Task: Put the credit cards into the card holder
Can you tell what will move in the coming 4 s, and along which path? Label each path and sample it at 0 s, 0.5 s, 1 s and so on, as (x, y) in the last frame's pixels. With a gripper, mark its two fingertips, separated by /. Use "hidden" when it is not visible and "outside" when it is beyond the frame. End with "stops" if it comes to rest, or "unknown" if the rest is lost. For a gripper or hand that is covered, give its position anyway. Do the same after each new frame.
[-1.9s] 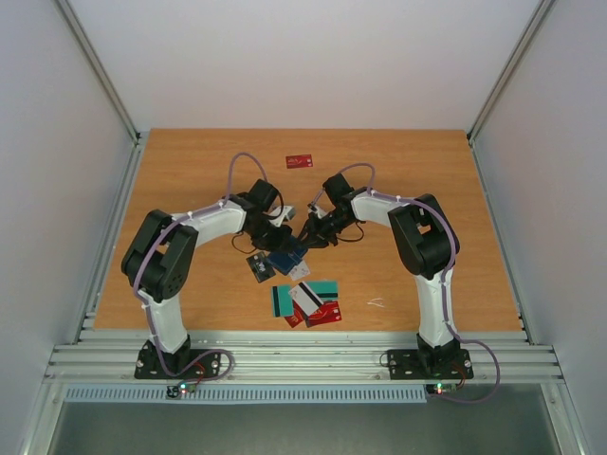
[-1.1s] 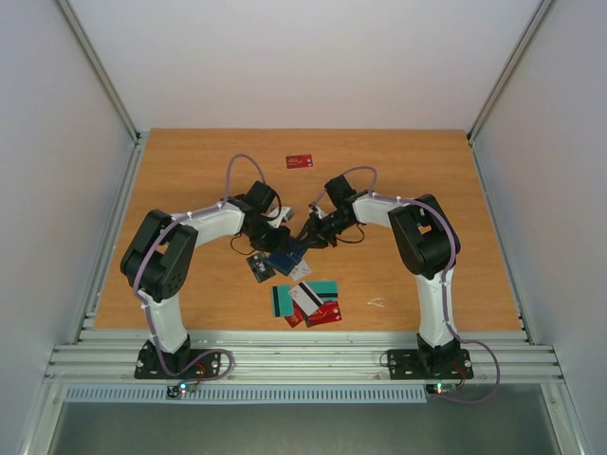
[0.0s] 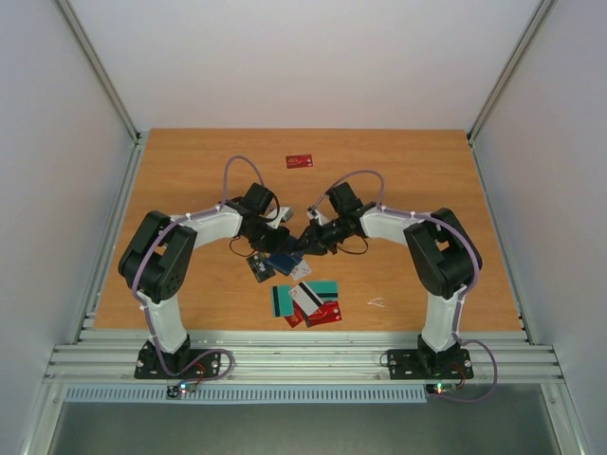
robot's left gripper: (290, 251)/(290, 251) (290, 251)/(290, 251) (290, 251)/(290, 251) (262, 214)/(288, 220) (205, 203)/(241, 212) (173, 230)/(208, 229) (177, 213)/(211, 213) (185, 209)/(218, 210) (186, 208)/(218, 210)
robot's right gripper: (293, 249)/(296, 251) (292, 254)/(293, 255) (294, 256)/(294, 256) (298, 218)/(307, 221) (366, 201)/(402, 201) (391, 217)/(427, 218) (399, 221)/(433, 222) (397, 212)/(429, 213) (396, 211)/(429, 212)

